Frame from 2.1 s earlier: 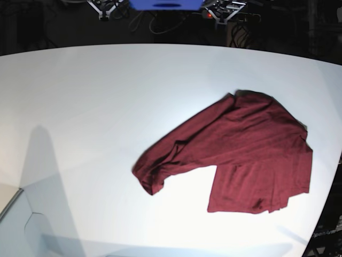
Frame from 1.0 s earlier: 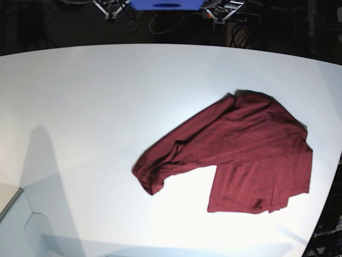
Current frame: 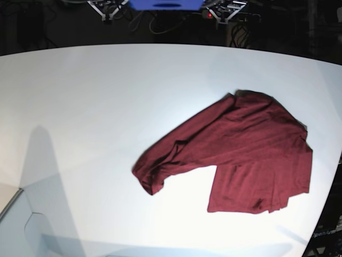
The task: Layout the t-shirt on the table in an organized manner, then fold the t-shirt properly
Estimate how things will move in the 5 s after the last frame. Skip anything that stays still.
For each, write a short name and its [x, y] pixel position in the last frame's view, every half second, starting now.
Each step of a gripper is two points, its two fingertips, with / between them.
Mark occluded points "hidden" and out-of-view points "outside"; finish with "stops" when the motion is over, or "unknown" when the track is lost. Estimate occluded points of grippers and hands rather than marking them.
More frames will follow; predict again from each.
robot's left gripper: [216, 7]/[216, 7] outside outside [251, 17]/[251, 17] [253, 41]/[253, 41] [256, 64]/[255, 64] [273, 72]/[258, 71] [287, 67]/[272, 67] [297, 62]/[283, 63] [297, 62]/[283, 64] [298, 64]/[283, 66]
robot's right gripper: [114, 3]/[114, 3] outside outside [74, 25]/[74, 25] [84, 53]/[84, 53] [124, 70]/[120, 71] [144, 101]/[131, 108] [162, 162]/[142, 172] [160, 182]/[143, 189] [168, 172]/[151, 179] [166, 194]/[165, 194]

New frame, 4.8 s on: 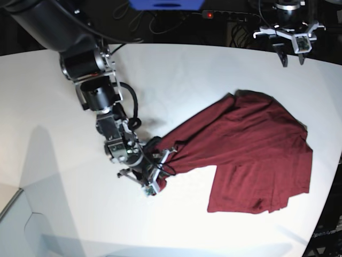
dark red t-shirt: [245, 153] [245, 154] [235, 156] [204, 159] [201, 159] [194, 157] [191, 156] [189, 156] [187, 155] [188, 155] [192, 161]
robot's left gripper: [298, 64]/[283, 65] [298, 67]/[283, 69] [303, 75]/[289, 78] [320, 102]/[305, 106] [325, 137]/[300, 146] [314, 153]/[293, 163] [288, 170]/[265, 177] [281, 167]/[259, 175] [286, 159]/[267, 168] [278, 162]/[278, 162] [307, 194]/[306, 195]
robot's right gripper: [164, 175]/[158, 178] [169, 202]/[167, 202] [152, 185]/[150, 186] [95, 184]/[93, 184] [81, 172]/[79, 172] [65, 163]/[63, 163] [60, 157]/[58, 157] [60, 157]/[58, 157] [62, 154]/[60, 154] [62, 154]/[60, 154] [54, 180]/[53, 180]

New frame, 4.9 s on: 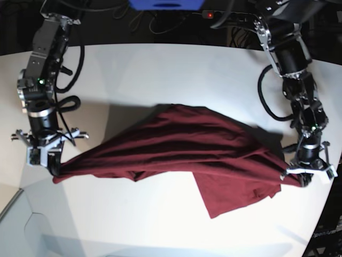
dark red t-shirt: [192, 154] [188, 186] [192, 212] [188, 214] [179, 172] [180, 176] [180, 180] [181, 179] [182, 176] [183, 173] [183, 172]
robot's left gripper: [301, 181]/[300, 182] [313, 216]/[312, 217] [322, 250]/[321, 250] [325, 246]/[325, 246] [322, 163]/[321, 163] [330, 126]/[329, 126] [335, 183]/[335, 183] [308, 192]/[307, 193] [297, 195]/[297, 195] [299, 177]/[299, 177] [299, 171]/[298, 171]
robot's right gripper: [56, 170]/[55, 170] [47, 227]/[46, 227] outside outside [31, 193]/[29, 193] [37, 194]/[36, 194] [50, 240]/[49, 240] [58, 215]/[57, 214] [53, 201]/[37, 197] [150, 154]/[131, 161] [181, 149]/[164, 158]

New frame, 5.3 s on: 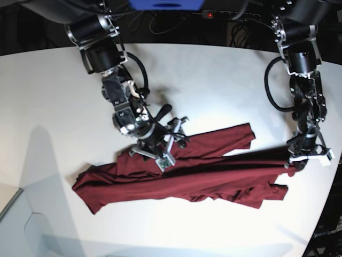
dark red t-shirt: [183, 172] [183, 172] [186, 163] [189, 154] [191, 148] [191, 148] [191, 148] [191, 148] [190, 148] [191, 144] [192, 137]
robot's left gripper: [299, 171]/[298, 171] [299, 172]/[298, 172] [299, 172]/[299, 173] [299, 173]/[299, 173] [299, 173]/[299, 173] [299, 171]/[299, 171] [299, 169]/[298, 170] [299, 169]/[298, 170] [299, 169]/[298, 169] [299, 165]/[299, 165] [309, 142]/[309, 143]
robot's right gripper: [183, 149]/[167, 158] [185, 144]/[172, 151] [208, 107]/[207, 107] [242, 79]/[241, 80] [238, 85]/[230, 94] [121, 174]/[106, 175] [88, 175]/[74, 171] [91, 181]/[77, 177] [86, 179]/[85, 179] [63, 166]/[62, 165] [56, 136]/[55, 135]

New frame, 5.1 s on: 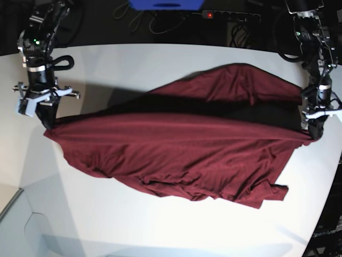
dark red t-shirt: [192, 136] [188, 128] [187, 128] [186, 127] [186, 126] [190, 124] [197, 121] stops
robot's left gripper: [315, 140]/[315, 140] [310, 126]/[310, 127] [303, 106]/[296, 114] [310, 152]/[303, 163] [286, 164]/[275, 173] [292, 146]/[280, 153] [302, 125]/[291, 132] [309, 160]/[299, 169] [294, 161]/[284, 170] [286, 164]/[275, 172] [294, 162]/[284, 171]
robot's right gripper: [50, 128]/[49, 128] [43, 111]/[41, 110] [52, 95]/[47, 94] [49, 97]/[37, 93] [47, 115]/[36, 110] [43, 128]/[31, 125] [49, 130]/[37, 127] [51, 123]/[38, 120] [50, 121]/[38, 119] [50, 122]/[38, 120] [52, 119]/[40, 116]

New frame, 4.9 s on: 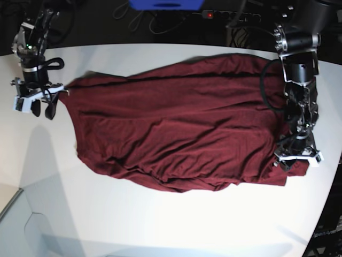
dark red t-shirt: [197, 121] [197, 121] [197, 121] [197, 121] [197, 121] [198, 120] [199, 119] [200, 120] [202, 122] [203, 123] [205, 124]
robot's left gripper: [294, 163]/[284, 172] [292, 161]/[283, 171] [287, 166]/[280, 173] [287, 178]/[286, 178] [291, 190]/[291, 190] [309, 155]/[308, 155] [313, 148]/[313, 148] [304, 191]/[303, 192] [299, 216]/[299, 216] [300, 218]/[300, 218] [298, 226]/[297, 227]
robot's right gripper: [52, 119]/[40, 117] [51, 119]/[40, 116] [51, 119]/[40, 116] [51, 119]/[39, 116] [49, 129]/[37, 126] [68, 150]/[55, 149] [109, 146]/[97, 147] [115, 128]/[103, 129] [110, 125]/[98, 126] [109, 121]/[98, 122] [109, 121]/[98, 122]

